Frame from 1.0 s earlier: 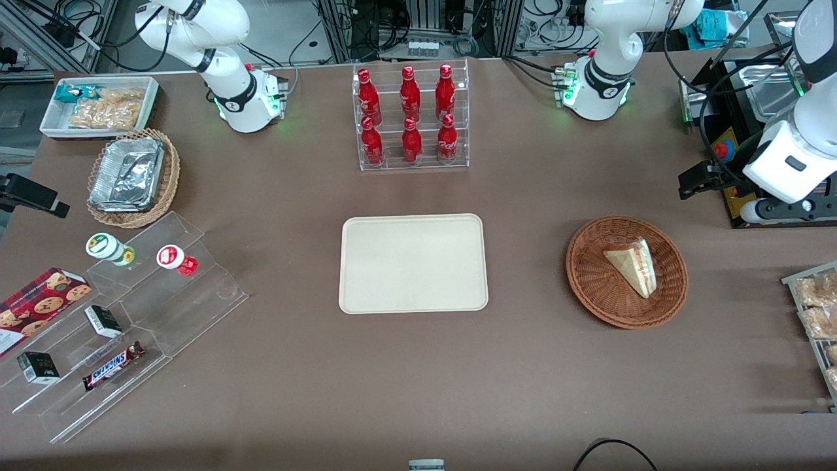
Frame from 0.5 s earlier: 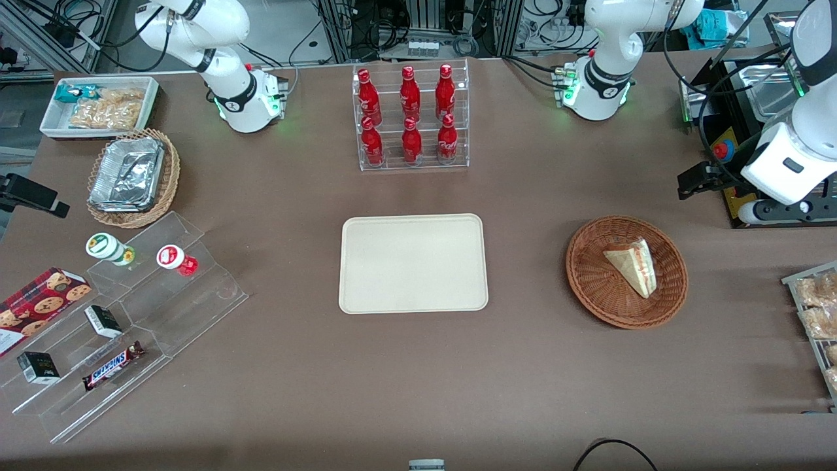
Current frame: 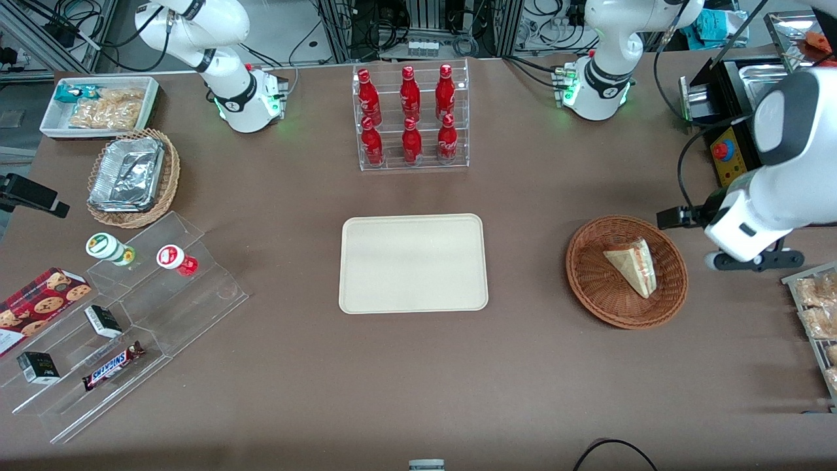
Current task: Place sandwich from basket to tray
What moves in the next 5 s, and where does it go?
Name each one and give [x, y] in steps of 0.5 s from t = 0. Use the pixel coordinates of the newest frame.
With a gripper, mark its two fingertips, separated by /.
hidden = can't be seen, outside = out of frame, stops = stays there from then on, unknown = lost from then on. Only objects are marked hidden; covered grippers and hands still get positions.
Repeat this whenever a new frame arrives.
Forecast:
wrapped triangular sandwich: [633, 267] [633, 267] [633, 267] [633, 267] [633, 267] [623, 265] [582, 259] [511, 266] [446, 267] [417, 261] [412, 258]
gripper: [662, 225]/[709, 223] [648, 249]/[691, 246] [635, 263]/[672, 251] [629, 256]/[658, 240] [626, 259]/[651, 241] [632, 254]/[638, 250] [606, 243]/[611, 241] [512, 245]/[518, 245] [435, 249]/[440, 248] [412, 242]/[417, 241] [403, 242]/[421, 240]

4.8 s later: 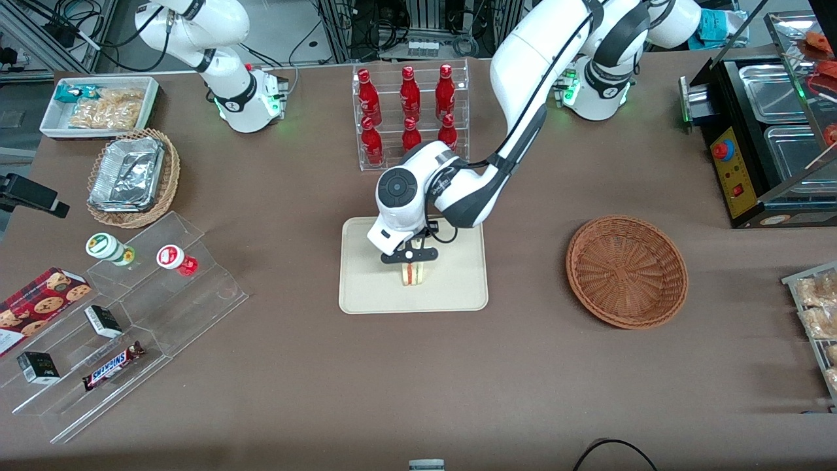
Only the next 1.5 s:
gripper: [408, 240]/[417, 239] [397, 247]/[432, 243] [463, 254]/[501, 244] [546, 230]/[588, 223]

